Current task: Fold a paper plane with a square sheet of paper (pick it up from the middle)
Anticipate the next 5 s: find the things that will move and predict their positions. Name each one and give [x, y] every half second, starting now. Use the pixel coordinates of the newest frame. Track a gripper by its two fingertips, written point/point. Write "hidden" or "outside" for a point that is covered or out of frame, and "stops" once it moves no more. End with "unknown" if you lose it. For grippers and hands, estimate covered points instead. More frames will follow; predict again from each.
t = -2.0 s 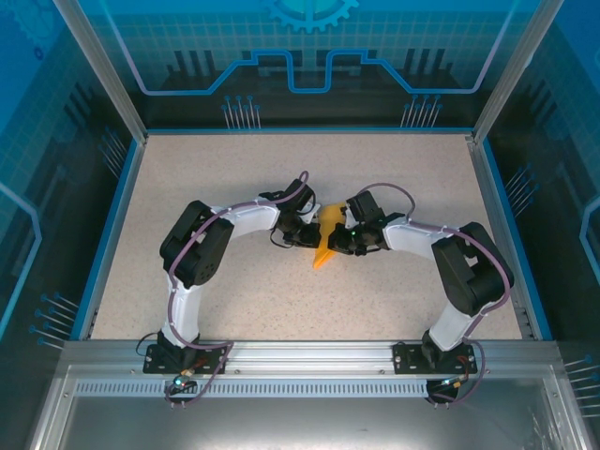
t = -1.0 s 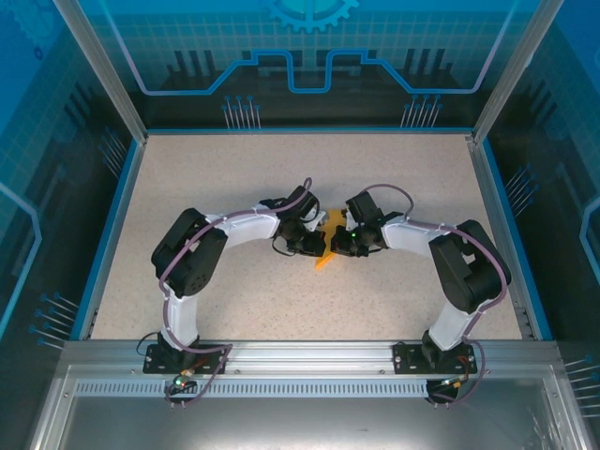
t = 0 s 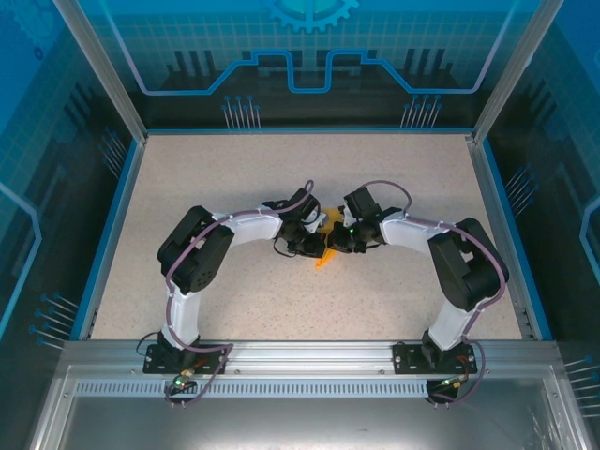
robot's left gripper: [321, 256]/[321, 256] [316, 250]/[317, 250] [318, 247]/[318, 247] [318, 247]/[318, 247] [319, 247]/[319, 247] [319, 246]/[319, 246] [319, 246]/[319, 246] [316, 247]/[316, 247] [315, 241]/[315, 241] [315, 250]/[319, 250] [315, 253]/[318, 253]
robot's right gripper: [330, 246]/[330, 246] [333, 248]/[333, 248] [332, 247]/[332, 247] [329, 245]/[331, 245] [327, 240]/[330, 241] [325, 239]/[327, 239] [324, 239]/[325, 240] stops

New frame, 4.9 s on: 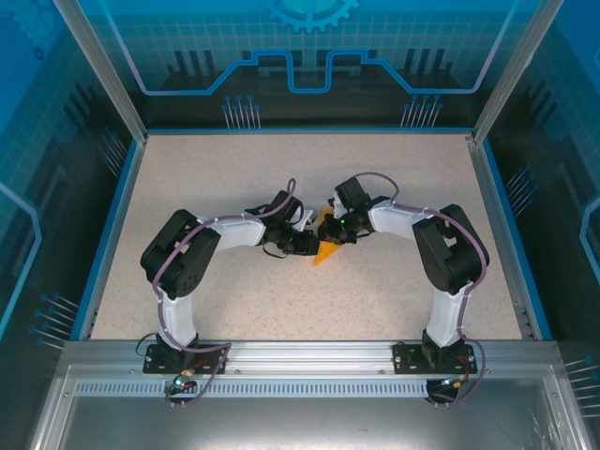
robot's left gripper: [315, 252]/[318, 252] [315, 254]/[315, 254] [316, 254]/[316, 254] [315, 254]/[315, 254] [316, 254]/[316, 254] [314, 255]/[317, 256] [317, 247]/[321, 247] [321, 253]/[322, 253] [319, 257]/[320, 257] [322, 260]/[322, 260] [323, 263]/[324, 263]
robot's right gripper: [319, 239]/[322, 240] [318, 239]/[322, 241] [320, 229]/[328, 232] [320, 227]/[326, 229] [321, 230]/[326, 232] [322, 231]/[327, 232] stops

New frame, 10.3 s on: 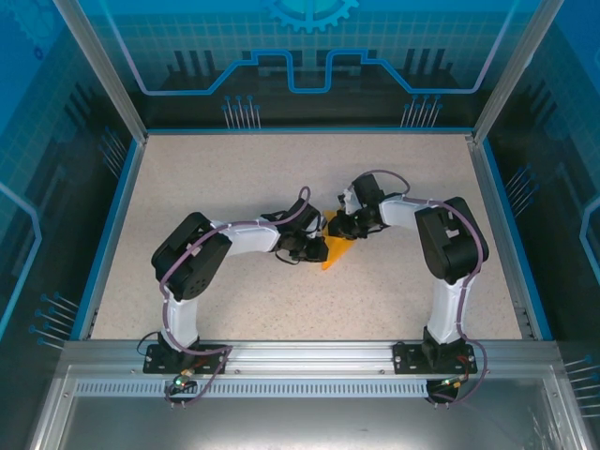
robot's left gripper: [322, 259]/[325, 259] [322, 259]/[323, 259] [327, 251]/[330, 251] [334, 256]/[336, 256] [335, 257]/[336, 257] [336, 256]/[337, 256] [336, 256]/[337, 256] stops
robot's right gripper: [329, 235]/[333, 236] [334, 234]/[337, 235] [337, 235]/[339, 236] [337, 235]/[339, 236] [337, 236]/[339, 237] [335, 242]/[337, 243] [338, 239]/[340, 240] [343, 229]/[344, 230] [346, 220]/[348, 221] [352, 207]/[354, 208] [360, 197]/[362, 198]

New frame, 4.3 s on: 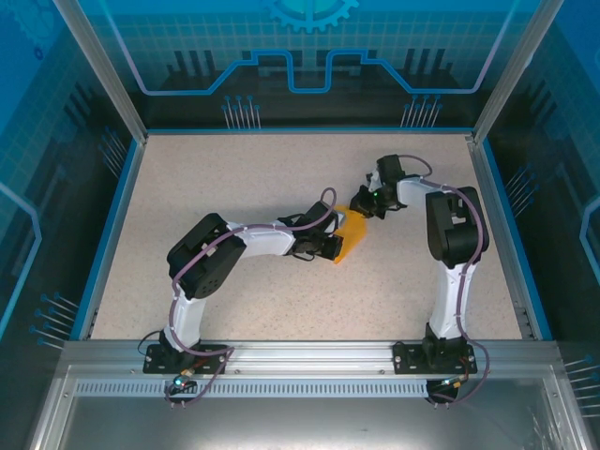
robot's left gripper: [335, 251]/[335, 251] [335, 251]/[335, 251] [334, 252]/[335, 252] [334, 252]/[335, 252] [334, 257]/[334, 257] [330, 266]/[330, 266] [327, 262]/[330, 263] [329, 248]/[334, 249] stops
robot's right gripper: [351, 210]/[352, 211] [353, 204]/[355, 205] [359, 202]/[361, 203] [337, 232]/[339, 233] [338, 235]/[339, 235] [338, 235]/[340, 235] [338, 233]/[341, 235] [345, 224]/[352, 228] [340, 229]/[347, 233] [339, 231]/[347, 235] [342, 228]/[351, 232]

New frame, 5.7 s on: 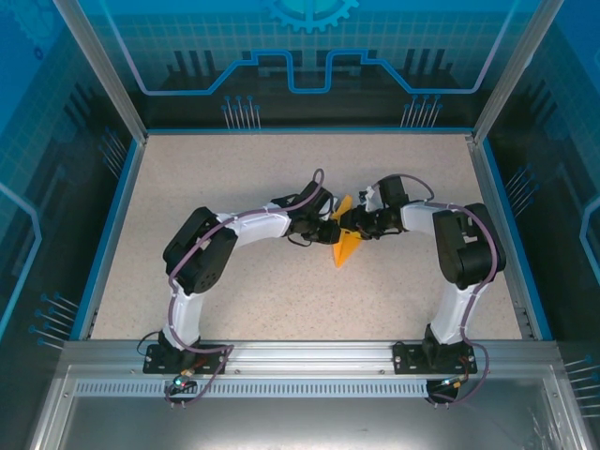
orange folded paper: [347, 232] [346, 229] [345, 221] [343, 210] [341, 199] [338, 188] [338, 188] [340, 192] [333, 197] [325, 201] [318, 204]
robot's left gripper: [333, 238]/[336, 238] [333, 239]/[336, 240] [327, 222]/[339, 224] [313, 224]/[330, 220] [322, 220]/[332, 207] [318, 224]/[329, 209] [326, 216]/[332, 204] [328, 214]/[330, 211] [327, 213]/[327, 213] [309, 198]/[309, 198] [309, 231]/[309, 231]
robot's right gripper: [338, 227]/[345, 231] [339, 228]/[340, 229] [344, 217]/[344, 217] [339, 198]/[339, 198] [337, 190]/[337, 190] [338, 186]/[338, 186] [339, 186]/[339, 186] [339, 191]/[339, 191] [339, 192]/[341, 196] [352, 190]/[359, 198] [353, 194]/[361, 202]

